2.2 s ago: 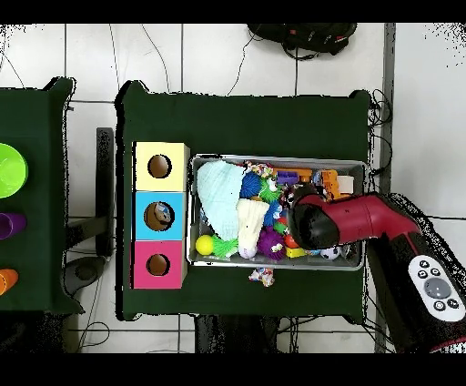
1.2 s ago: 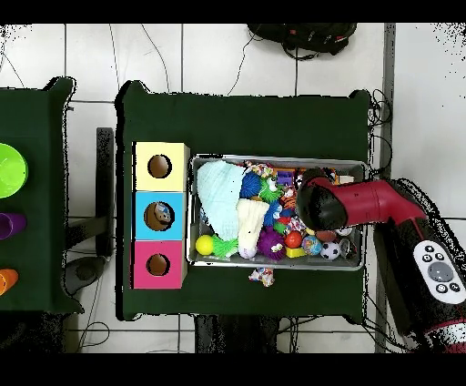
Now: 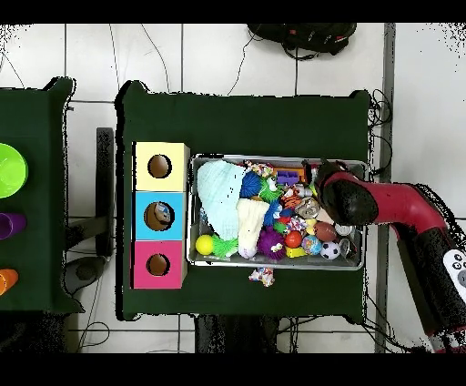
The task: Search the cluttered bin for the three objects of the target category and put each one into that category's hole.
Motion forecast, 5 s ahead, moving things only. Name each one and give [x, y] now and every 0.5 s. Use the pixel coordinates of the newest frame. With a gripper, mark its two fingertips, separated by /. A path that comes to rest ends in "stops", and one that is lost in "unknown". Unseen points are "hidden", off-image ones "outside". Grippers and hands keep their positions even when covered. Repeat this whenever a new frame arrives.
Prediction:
short orange toy block: hidden hidden [330, 181] [330, 181] [333, 180] [339, 178] [347, 177] stops
gripper: [311, 160]/[325, 158] [310, 165]/[324, 163] [305, 171]/[318, 169] [303, 174]/[316, 171] [307, 176]/[320, 173] [315, 177]/[329, 174] [325, 179]/[339, 176] [321, 179]/[334, 176] [303, 175]/[316, 171] stops

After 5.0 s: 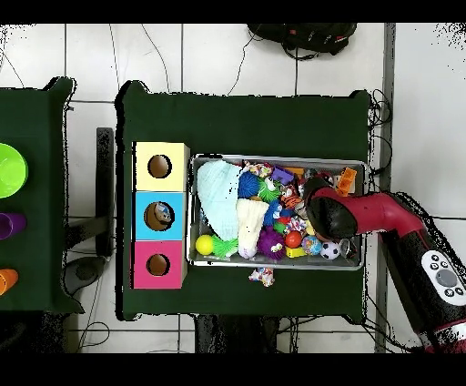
crumpled blue wrapper: [311, 176] [316, 177] [320, 178] [320, 178] [321, 177] [321, 177] [321, 177] hidden hidden [322, 181] [322, 181]
gripper: [301, 173]/[314, 169] [310, 174]/[323, 170] [316, 170]/[330, 168] [316, 169]/[329, 167] [321, 167]/[327, 166] [324, 166]/[324, 166] [321, 167]/[323, 167] [310, 173]/[323, 170] [312, 175]/[325, 172] [321, 179]/[334, 175] [323, 182]/[335, 177]

